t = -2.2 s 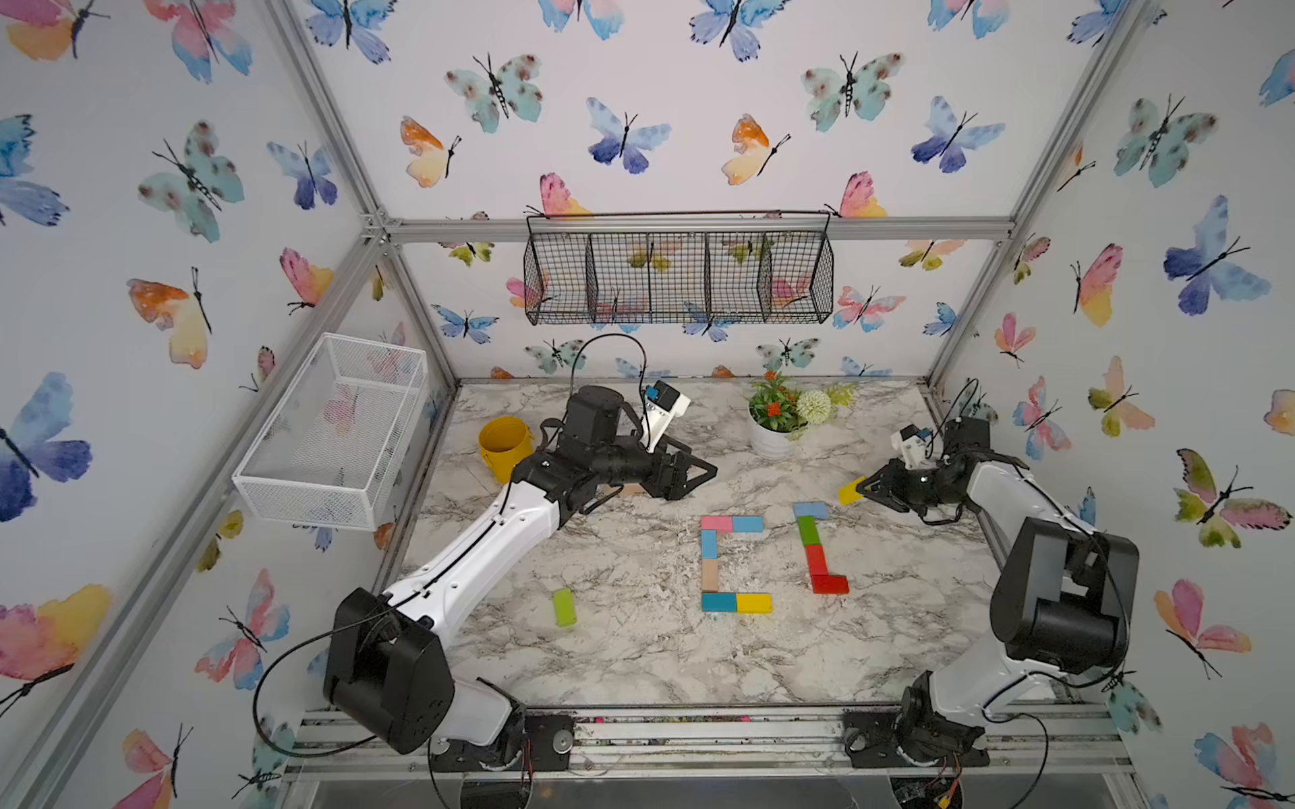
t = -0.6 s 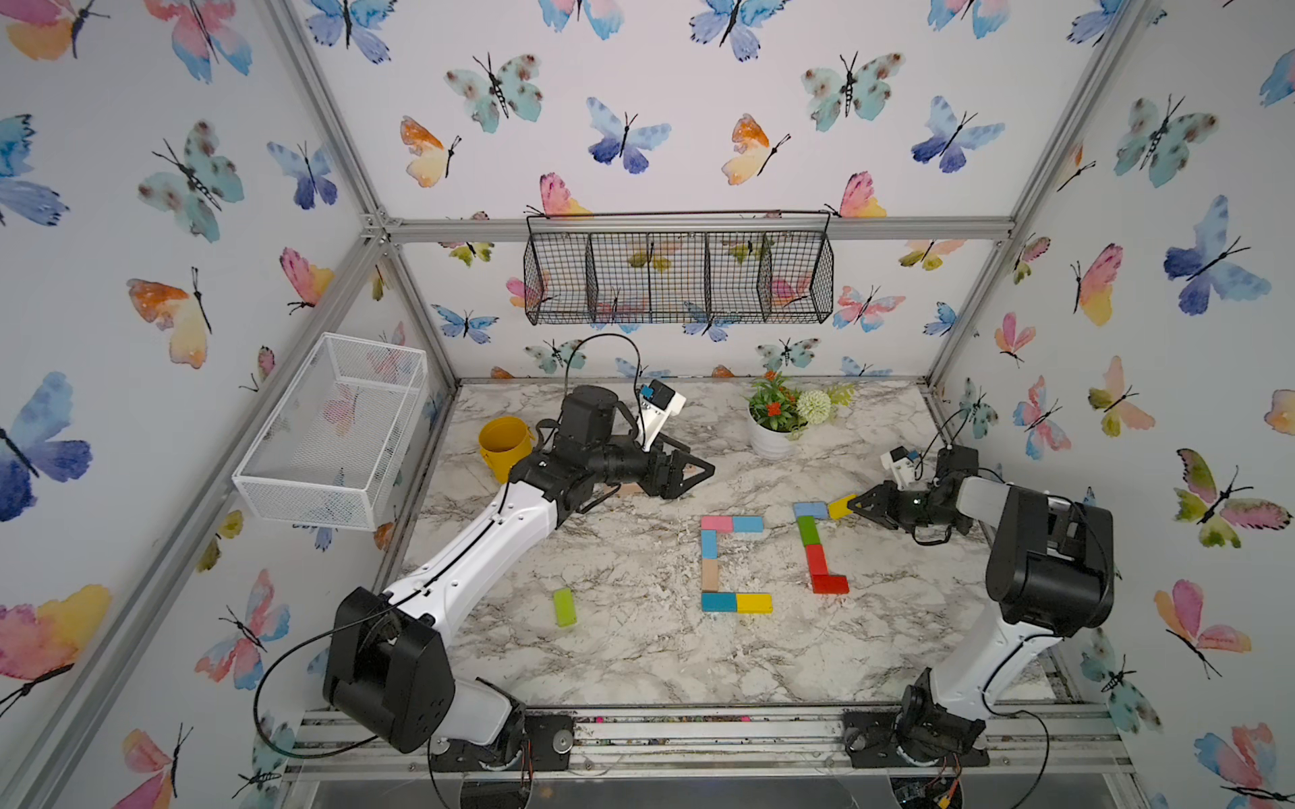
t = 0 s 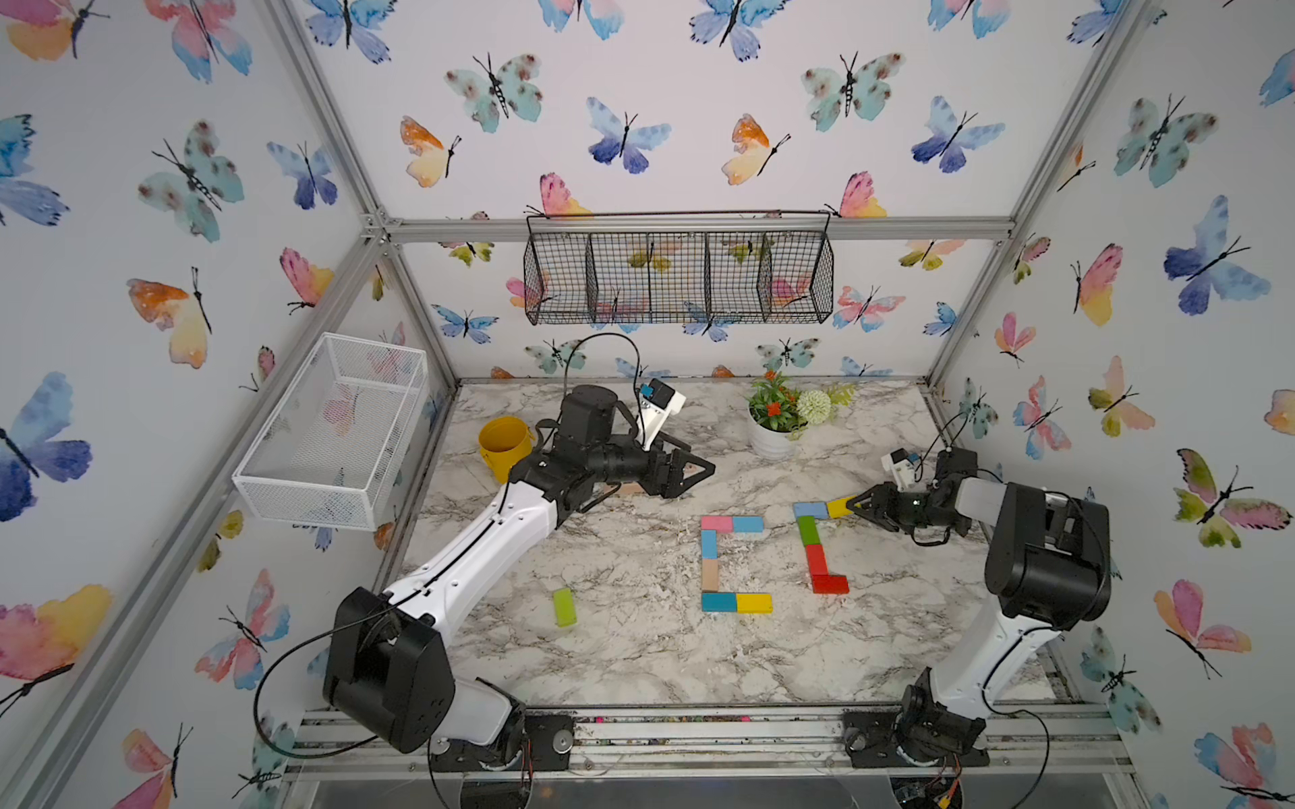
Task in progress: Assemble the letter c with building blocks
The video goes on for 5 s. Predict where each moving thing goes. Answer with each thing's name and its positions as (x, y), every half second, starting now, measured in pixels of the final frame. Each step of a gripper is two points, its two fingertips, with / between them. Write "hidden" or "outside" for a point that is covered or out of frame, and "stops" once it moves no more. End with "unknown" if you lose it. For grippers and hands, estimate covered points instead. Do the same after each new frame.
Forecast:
left gripper: (690, 447)/(714, 469) (690, 447)/(714, 469) (686, 445)/(712, 465) (684, 444)/(711, 464) (684, 443)/(710, 463) (682, 443)/(709, 462) (682, 443)/(708, 461) (643, 471)/(672, 488) (595, 505)/(628, 522) (558, 547)/(594, 561) (547, 587)/(584, 594)
right gripper: (852, 514)/(846, 500) (852, 516)/(844, 500) (852, 516)/(842, 500) (852, 516)/(840, 500) (849, 514)/(838, 501) (840, 509)/(833, 500) (841, 508)/(835, 500) (826, 514)/(819, 505) (807, 521)/(799, 512) (794, 526)/(786, 516) (790, 525)/(783, 515)

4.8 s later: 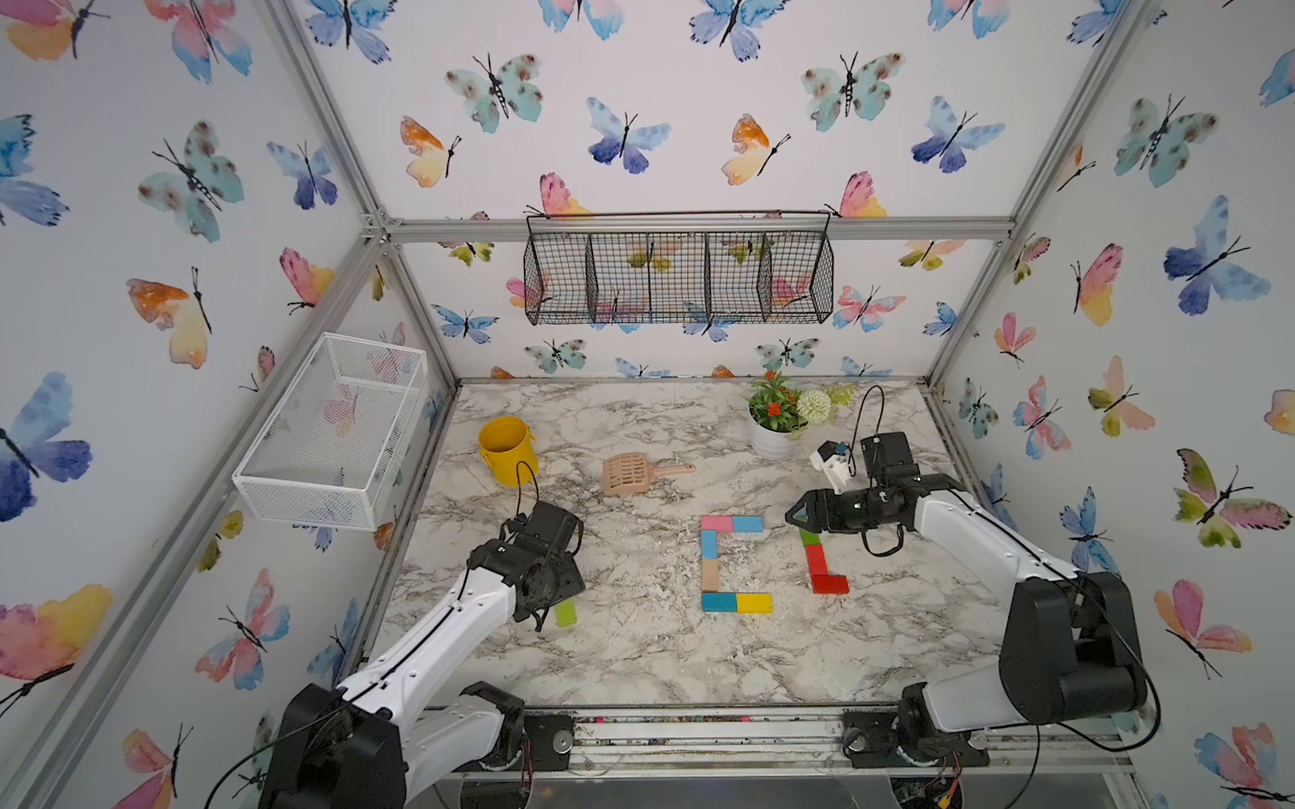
lime green block: (564, 607) (564, 607) hidden hidden hidden hidden (631, 496) (674, 490) (711, 493) (718, 502) (722, 508)
left gripper: (546, 578)/(583, 589) (548, 599)/(587, 603) (552, 605)/(589, 609) (556, 605)/(580, 609) (563, 597)/(584, 601) (577, 543)/(598, 550) (615, 501)/(635, 512) (665, 485)/(684, 501) (701, 487)/(720, 504) (708, 496)/(726, 514) (711, 502)/(730, 520)
right gripper: (791, 526)/(785, 516) (787, 524)/(781, 514) (785, 524)/(779, 514) (785, 524)/(777, 514) (780, 521)/(774, 512) (774, 517)/(768, 508) (773, 503)/(767, 495) (774, 493)/(768, 485) (774, 489)/(767, 480) (767, 497)/(758, 484) (751, 501)/(740, 488)

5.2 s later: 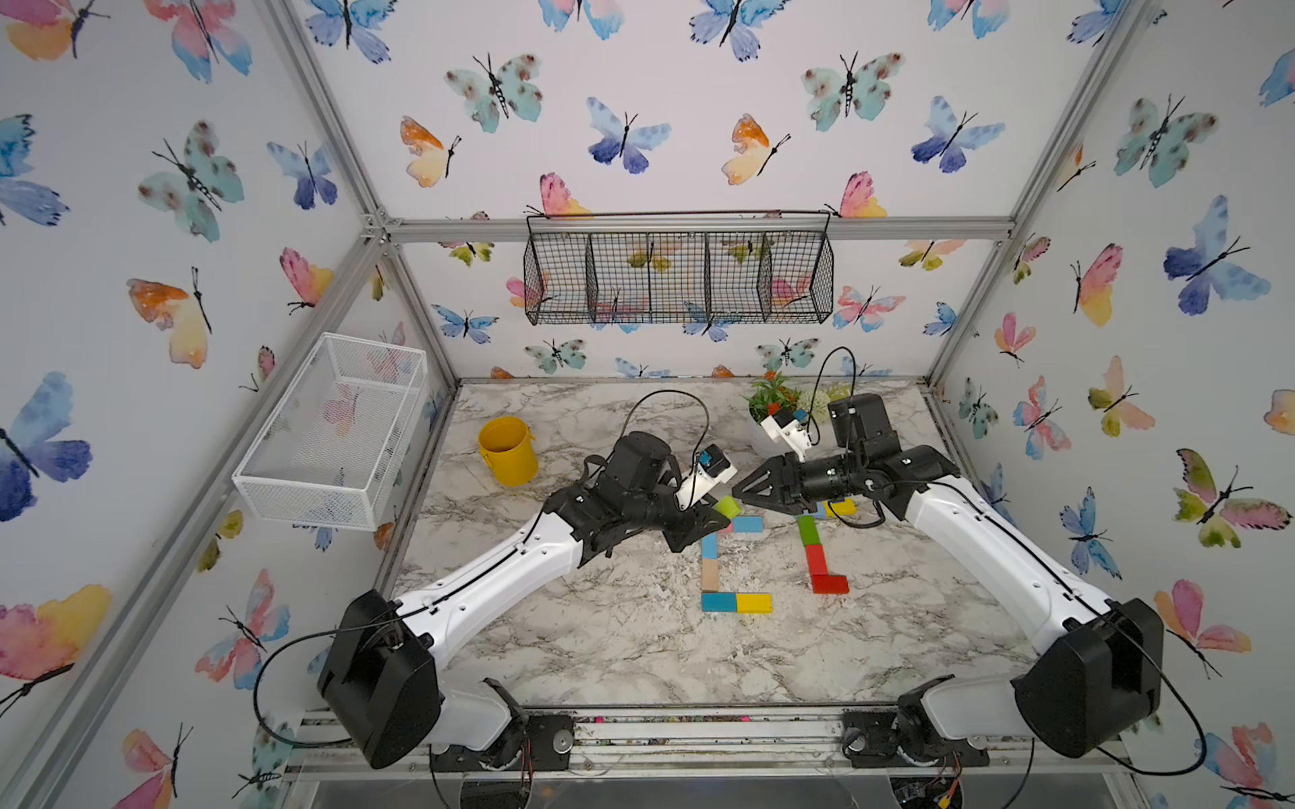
lime green block: (722, 510) (722, 510) (722, 510) (726, 513) (763, 509) (830, 510) (869, 540) (865, 552) (860, 564) stops
left gripper: (712, 504)/(731, 522) (712, 504)/(731, 522) (712, 504)/(731, 522) (702, 497)/(722, 512) (683, 485)/(705, 493) (674, 463)/(697, 469) (666, 427)/(689, 434) (660, 428)/(684, 437) stops
right gripper: (743, 502)/(731, 489) (743, 506)/(731, 493) (736, 514)/(724, 504) (741, 516)/(729, 506) (776, 512)/(766, 501) (839, 514)/(831, 502) (877, 544)/(869, 534) (874, 555)/(865, 545) (870, 566)/(860, 556) (878, 571)/(865, 559) (883, 573)/(869, 559)

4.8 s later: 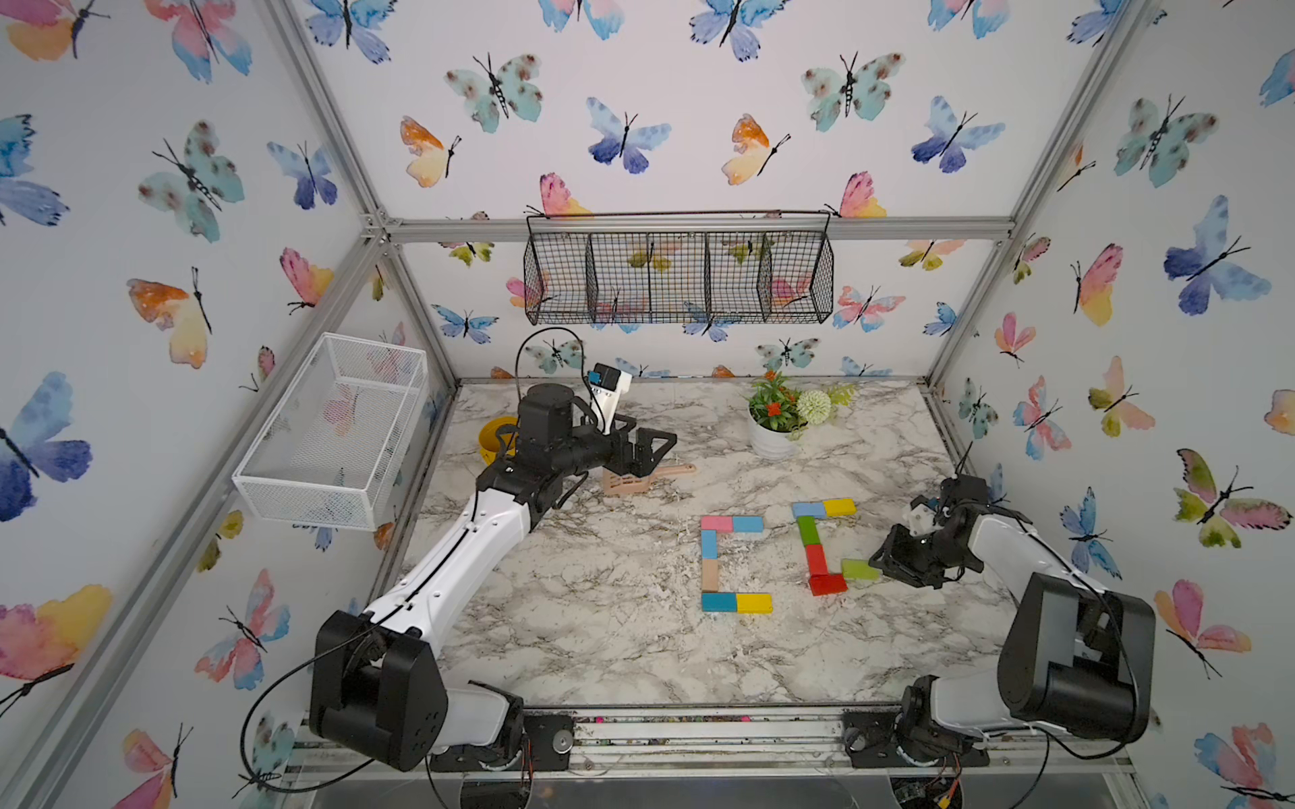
right gripper: (882, 574)/(868, 560) (884, 570)/(870, 556) (868, 572)/(844, 556) (859, 568)/(838, 552) (853, 567)/(835, 552) (849, 568)/(834, 555) (847, 567)/(833, 555) (845, 564)/(831, 552) (842, 564)/(828, 552) (848, 563)/(835, 552) (854, 556)/(844, 546)

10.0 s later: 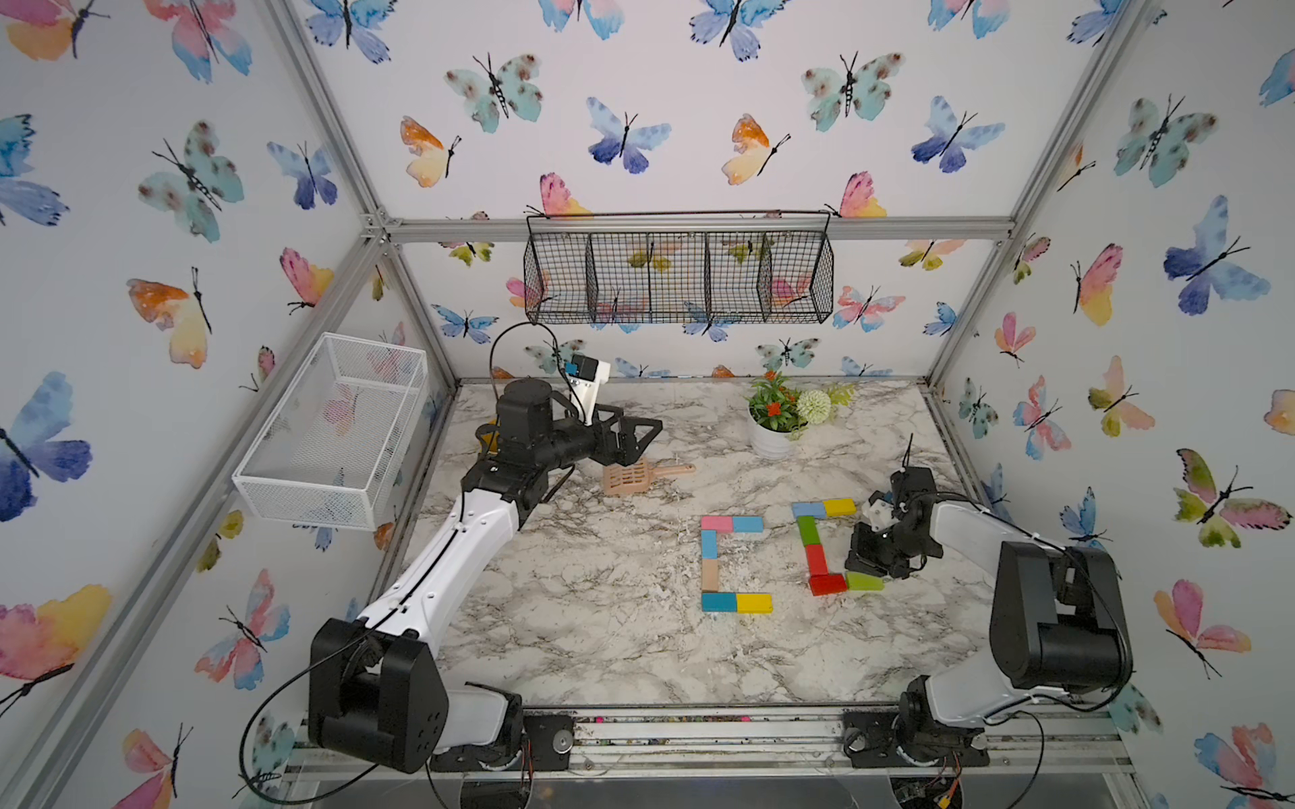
right gripper: (854, 572)/(846, 564) (869, 559)/(861, 551) (892, 561)/(884, 551) (891, 573)/(884, 564) (885, 578)/(879, 570) (883, 573)/(876, 565) (878, 562)/(871, 554) (842, 560)/(836, 551) (811, 571)/(803, 563) (804, 583)/(796, 575) (805, 590)/(797, 583)

